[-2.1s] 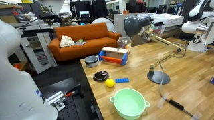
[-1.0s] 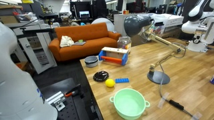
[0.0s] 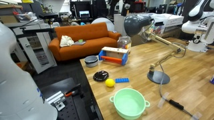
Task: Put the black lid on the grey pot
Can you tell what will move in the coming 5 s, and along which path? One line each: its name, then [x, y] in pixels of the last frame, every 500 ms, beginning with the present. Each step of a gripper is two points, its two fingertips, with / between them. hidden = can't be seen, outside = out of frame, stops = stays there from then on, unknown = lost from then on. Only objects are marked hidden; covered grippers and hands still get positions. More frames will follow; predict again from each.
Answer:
gripper: [124, 16]/[112, 16] [121, 17]/[109, 17] [119, 19]/[110, 19] [117, 27]/[110, 25] [118, 27]/[111, 25] [111, 37]/[105, 34] [109, 39]/[103, 37] [109, 39]/[104, 36] [104, 47]/[99, 43] [105, 47]/[100, 43] [100, 55]/[96, 51]

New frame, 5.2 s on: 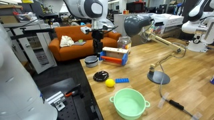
black lid: [101, 76] [101, 76] [101, 76] [101, 76] [101, 76] [101, 76] [101, 76] [101, 76] [101, 76] [102, 76] [99, 70]
gripper: [99, 57]/[95, 53] [100, 56]/[96, 52] [107, 59]/[103, 54] [108, 64]/[104, 59] [107, 65]/[103, 61] [103, 71]/[99, 66] [99, 74]/[96, 69] [100, 75]/[97, 70] [100, 76]/[98, 73] [100, 75]/[99, 73] [99, 70]/[97, 68]

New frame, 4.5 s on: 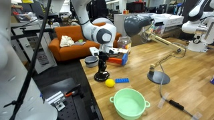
black lid: [102, 76] [99, 70] [95, 60] [95, 54] [95, 54] [90, 52] [88, 53] [89, 53] [90, 57] stops
gripper: [100, 75]/[99, 73] [98, 69]/[97, 68] [94, 58]/[93, 58] [94, 53]/[92, 52] [94, 53]/[92, 53] [90, 51]/[87, 51] [88, 52]/[85, 52] [88, 52]/[86, 52] [90, 56]/[88, 56] stops

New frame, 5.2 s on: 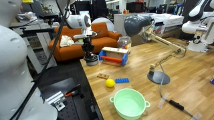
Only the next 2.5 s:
gripper: [90, 56]/[87, 56] [91, 54]/[88, 54] [92, 54]/[89, 54] [92, 55]/[89, 55] [93, 54]/[88, 54] [95, 50]/[88, 50]

